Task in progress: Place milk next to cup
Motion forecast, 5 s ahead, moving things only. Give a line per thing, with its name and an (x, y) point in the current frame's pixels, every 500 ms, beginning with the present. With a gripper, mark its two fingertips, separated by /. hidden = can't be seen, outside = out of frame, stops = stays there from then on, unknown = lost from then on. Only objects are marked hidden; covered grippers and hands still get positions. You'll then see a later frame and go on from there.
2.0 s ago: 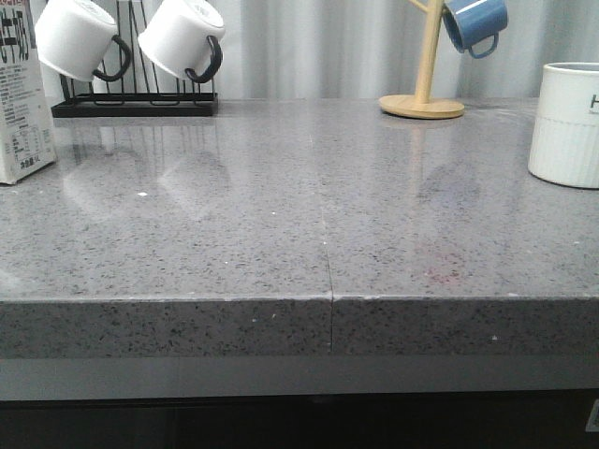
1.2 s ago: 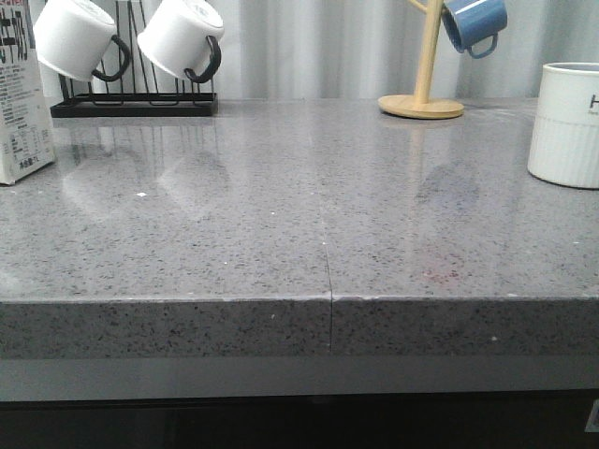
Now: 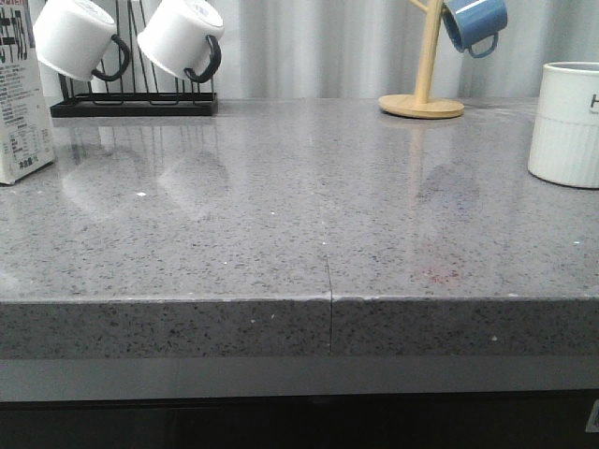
white HOME mug: (580, 125) (580, 125) (580, 125) (578, 119) (541, 101) (412, 87) (340, 118) (312, 131) stops
robot's right gripper: outside outside outside outside outside (441, 94)/(447, 94) (359, 136)/(367, 135) (378, 135)/(396, 134) (525, 109)/(533, 108) outside outside

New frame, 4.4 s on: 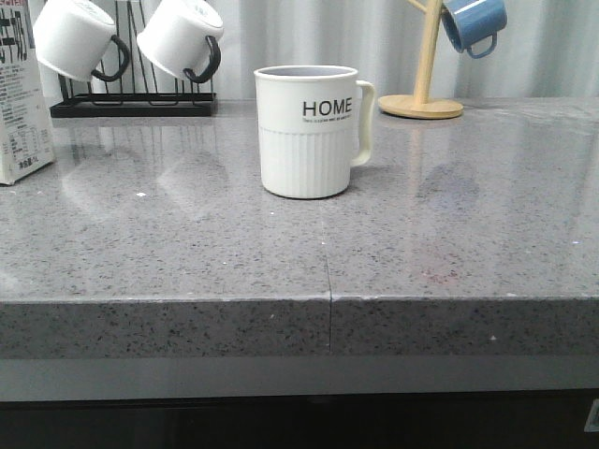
blue and white milk carton: (13, 90) (13, 90) (13, 90) (13, 90) (29, 85) (68, 74) (107, 63) (166, 67) (212, 86) (218, 90) (218, 90)
robot's left gripper: outside outside outside outside outside outside/(31, 59) outside (196, 33)/(240, 26) (232, 57)/(277, 49) (212, 68)/(279, 56) outside

